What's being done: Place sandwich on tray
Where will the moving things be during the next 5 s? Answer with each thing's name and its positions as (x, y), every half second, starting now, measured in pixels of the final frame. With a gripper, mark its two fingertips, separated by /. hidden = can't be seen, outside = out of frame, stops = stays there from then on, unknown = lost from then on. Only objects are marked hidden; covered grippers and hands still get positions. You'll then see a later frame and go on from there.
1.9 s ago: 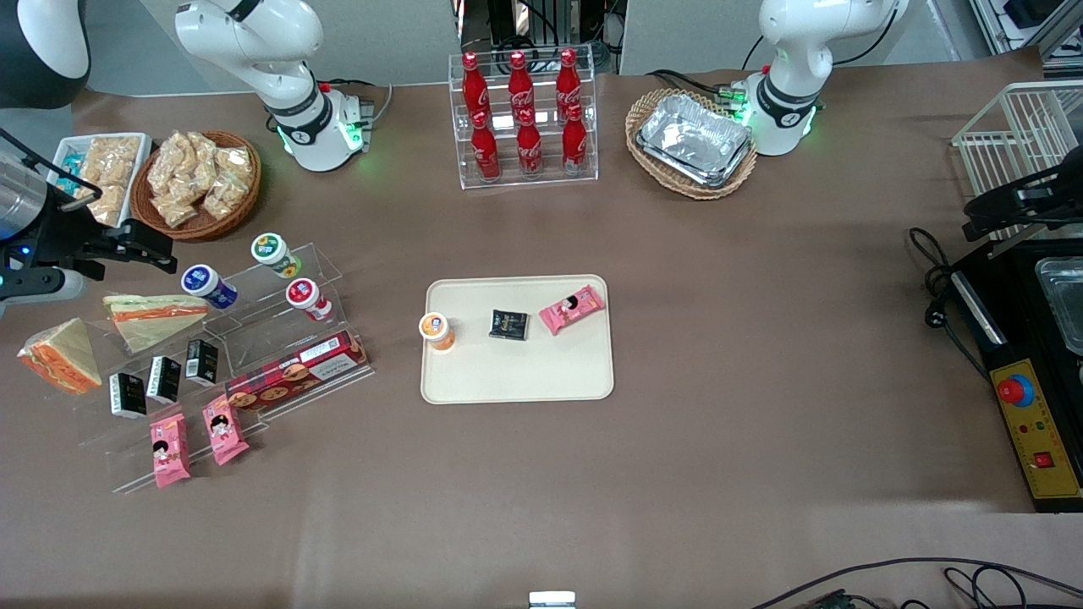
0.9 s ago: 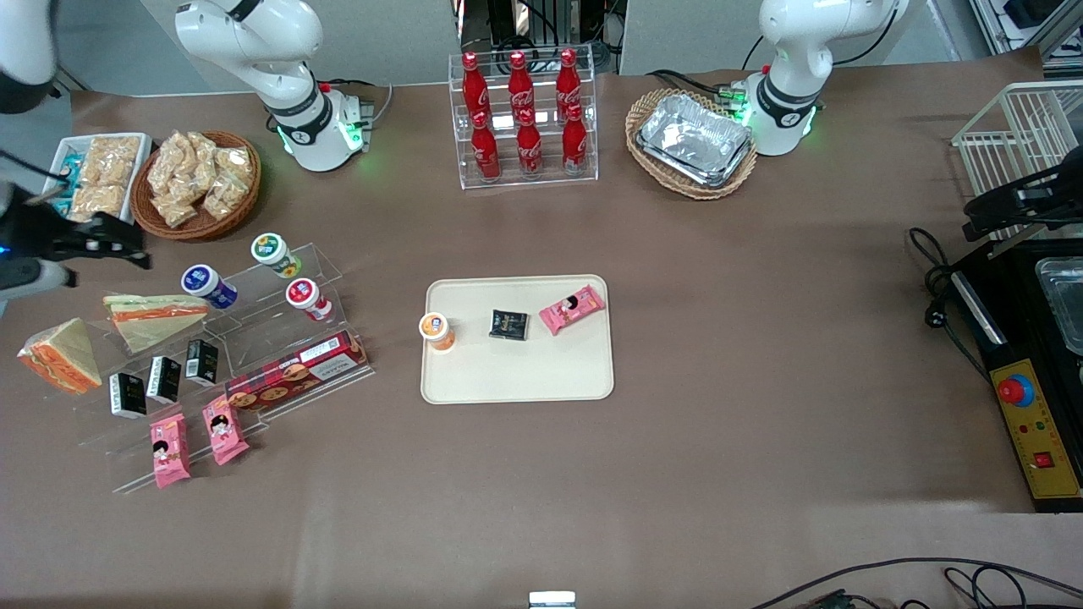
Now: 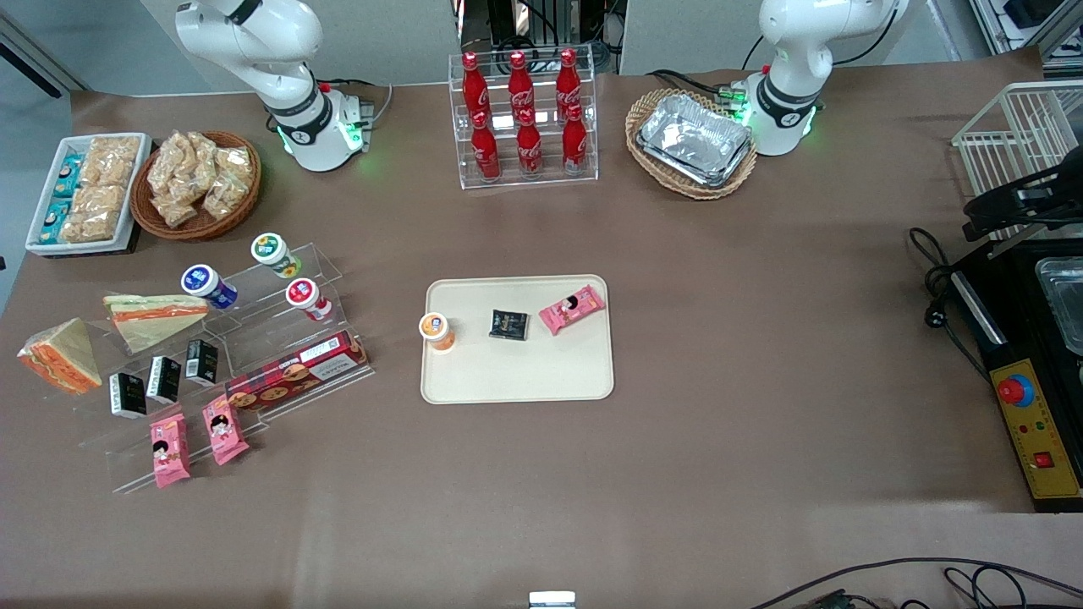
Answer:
wrapped triangular sandwich: (61, 355) (61, 355) (61, 355) (61, 355) (61, 355) (61, 355) (37, 355) (69, 332) (160, 316) (273, 296) (364, 288)
left gripper: (5, 266)/(0, 257) outside (25, 298)/(12, 279) (48, 317)/(35, 299) (70, 335)/(58, 316) (71, 348)/(62, 331) (39, 347)/(31, 330) (64, 325)/(56, 308) (154, 312)/(150, 294) (270, 293)/(272, 275) (363, 287)/(370, 272)

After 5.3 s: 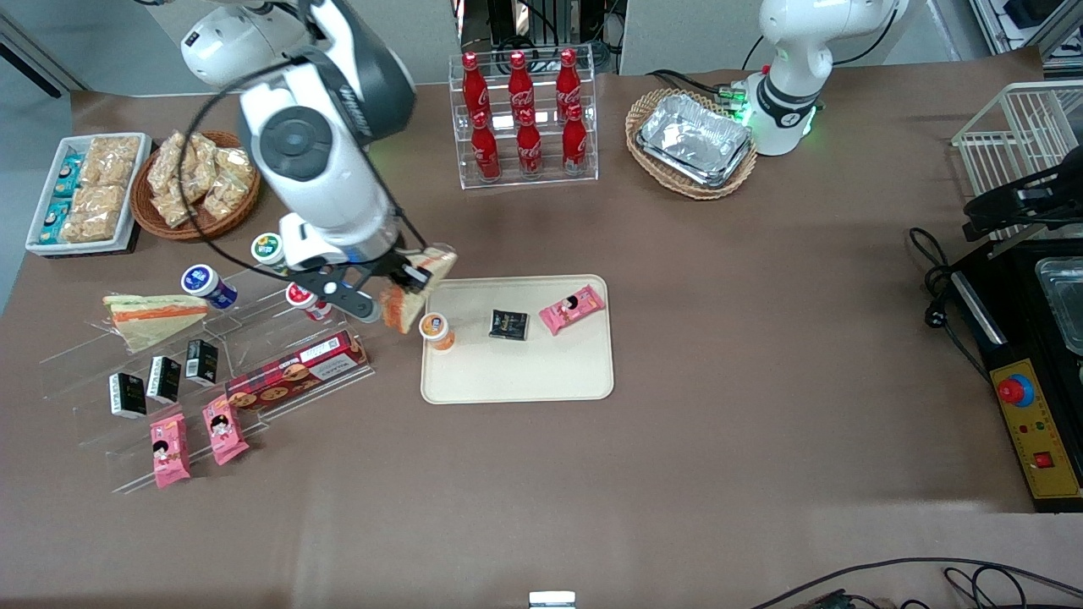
wrapped triangular sandwich: (415, 288) (458, 313) (479, 341) (505, 363) (519, 372) stops
left gripper: (415, 289)/(425, 276) (461, 316)/(468, 303) (465, 360)/(464, 340) (490, 379)/(492, 355) (502, 385)/(505, 362) (512, 382)/(513, 359) (516, 382)/(518, 359) (508, 393)/(511, 360) (480, 391)/(482, 362) (440, 369)/(445, 350) (402, 345)/(410, 332)

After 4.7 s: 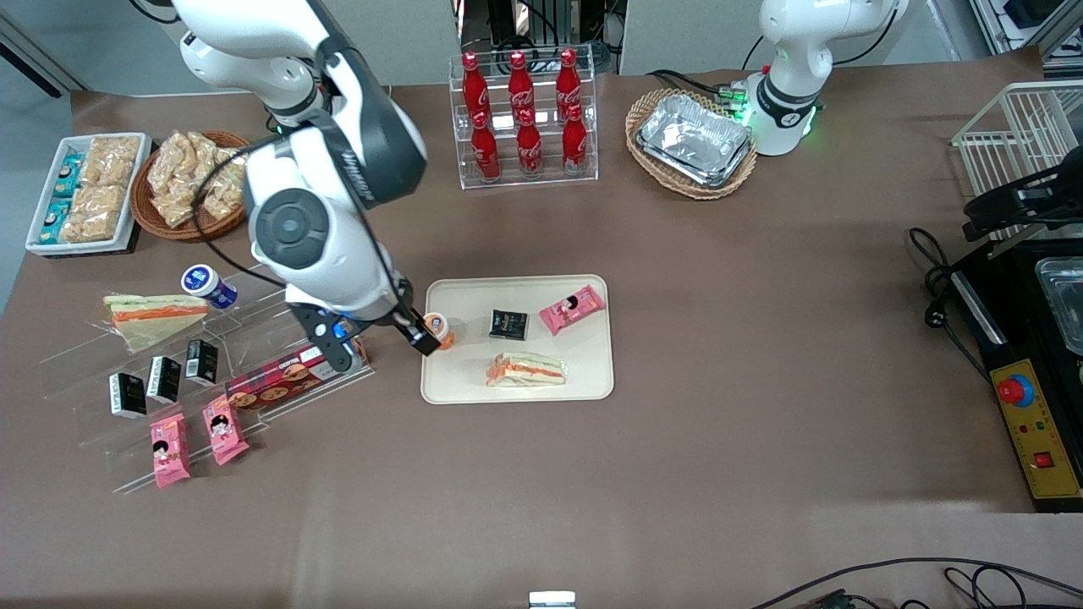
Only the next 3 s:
left gripper: (426, 352)/(435, 338) (379, 338)/(388, 327) (334, 325)/(341, 310) (256, 293)/(256, 275) (178, 261)/(171, 239) (184, 250)/(179, 227) (190, 244)/(184, 220)

